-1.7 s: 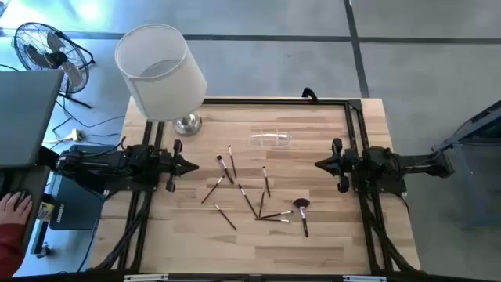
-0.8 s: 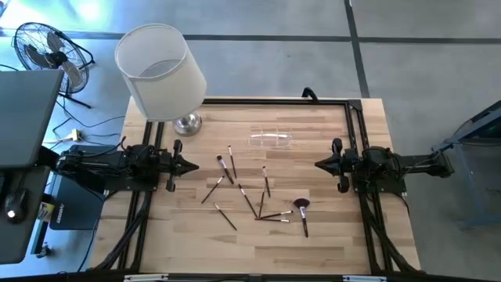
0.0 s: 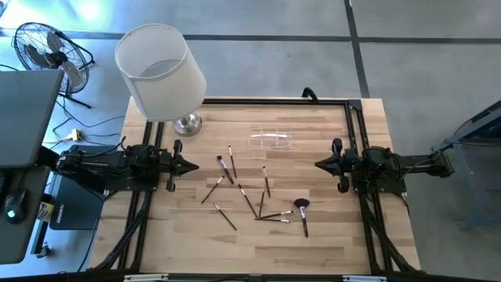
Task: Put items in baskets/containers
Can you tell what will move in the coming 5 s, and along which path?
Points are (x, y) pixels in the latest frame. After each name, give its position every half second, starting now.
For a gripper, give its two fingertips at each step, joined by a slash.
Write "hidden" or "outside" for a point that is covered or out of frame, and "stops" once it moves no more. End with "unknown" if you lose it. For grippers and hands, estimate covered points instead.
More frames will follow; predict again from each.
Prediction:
robot's left gripper: (199, 169)/(199, 169) (199, 169)/(199, 169) (199, 168)/(199, 169) (199, 168)/(199, 168) (204, 156)/(204, 156) (231, 159)/(231, 159) (244, 166)/(244, 166) (225, 167)/(225, 167) (219, 160)/(227, 159) (215, 165)/(223, 163) (219, 169)/(227, 167)

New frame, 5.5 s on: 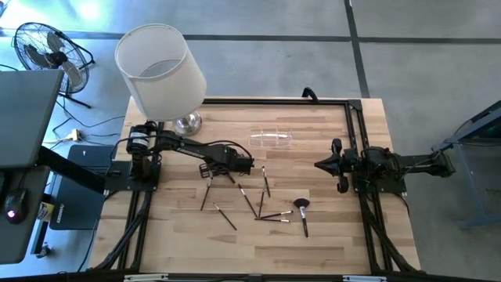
thick black makeup brush: (225, 169) (225, 169) (239, 163) (251, 138) (259, 125) (260, 123) (258, 124) (260, 121) (261, 118) (261, 118) hidden
robot's left gripper: (221, 169)/(226, 167) (224, 170)/(227, 169) (238, 159)/(240, 159) (253, 134)/(255, 134) (265, 122)/(267, 122) (259, 119)/(261, 120) (259, 119)/(262, 121) (259, 119)/(262, 121) (260, 119)/(264, 121) (272, 113)/(275, 116) (269, 101)/(272, 104)

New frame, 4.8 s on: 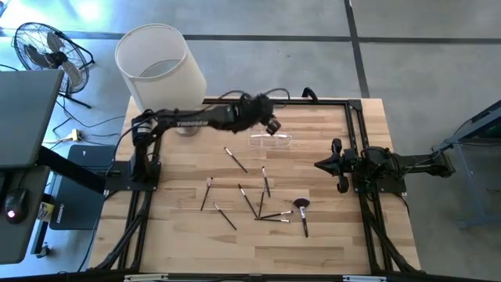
robot's left gripper: (268, 106)/(271, 109) (273, 106)/(276, 109) (290, 123)/(293, 126) (287, 116)/(290, 118) (287, 126)/(290, 129) (284, 120)/(286, 123) (274, 120)/(276, 123) (286, 134)/(288, 138) (289, 161)/(289, 161) (262, 188)/(262, 188) (239, 194)/(239, 194)

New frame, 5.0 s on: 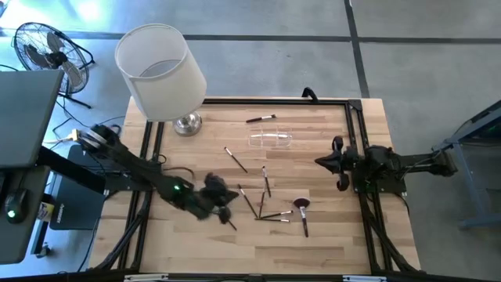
thick black makeup brush: (261, 118) (261, 118) (261, 118) (261, 118) (261, 118) (261, 118) (261, 118) (261, 119) (264, 111) (276, 107) (270, 129)
robot's left gripper: (239, 194)/(239, 194) (227, 179)/(227, 179) (225, 168)/(225, 168) (224, 165)/(224, 165) (223, 164)/(223, 164) (222, 163)/(222, 163) (222, 163)/(222, 163) (222, 163)/(222, 163) (223, 163)/(223, 163) (222, 163)/(222, 163) (223, 170)/(223, 170)
robot's right gripper: (315, 160)/(315, 160) (307, 138)/(307, 138) (283, 112)/(283, 112) (276, 101)/(278, 98) (274, 115)/(274, 111) (275, 120)/(274, 116) (272, 122)/(271, 118) (274, 121)/(274, 121) (275, 113)/(275, 113) (289, 113)/(289, 113) (285, 136)/(285, 136)

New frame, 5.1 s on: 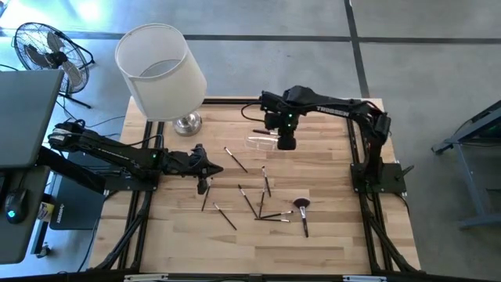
thick black makeup brush: (268, 133) (268, 136) (266, 138) (265, 147) (265, 154) stops
robot's left gripper: (223, 170)/(223, 170) (223, 171)/(223, 171) (223, 170)/(223, 170) (223, 164)/(223, 164) (223, 164)/(223, 164) (222, 160)/(223, 163) (222, 159)/(223, 164) stops
robot's right gripper: (283, 137)/(283, 137) (282, 140)/(282, 140) (281, 141)/(281, 140) (279, 141)/(280, 138) (283, 132)/(283, 131) (287, 153)/(287, 153) (287, 173)/(287, 173) (292, 166)/(293, 162) (279, 167)/(282, 161) (279, 162)/(282, 158) (276, 158)/(280, 153)

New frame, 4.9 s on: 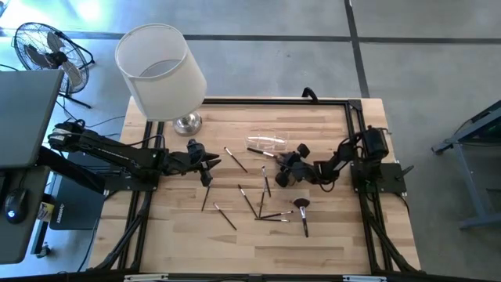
thick black makeup brush: (263, 153) (261, 154) (262, 167) (270, 163) (273, 163) (272, 164) (272, 163) (271, 159) (258, 156) (244, 140) (249, 126)
robot's left gripper: (219, 157)/(221, 160) (219, 157)/(221, 160) (227, 158)/(228, 163) (252, 162)/(252, 167) (264, 160)/(267, 172) (266, 157)/(270, 167) (272, 166)/(273, 167) (272, 159)/(273, 161) (263, 156)/(264, 157) (250, 139)/(251, 140) (259, 124)/(260, 125)
robot's right gripper: (277, 157)/(281, 153) (275, 163)/(275, 162) (277, 167)/(277, 167) (286, 158)/(286, 158) (290, 160)/(290, 160) (283, 162)/(283, 162) (283, 162)/(283, 162) (285, 161)/(285, 156) (308, 158)/(309, 150) (307, 154)/(309, 146) (308, 152)/(309, 145)

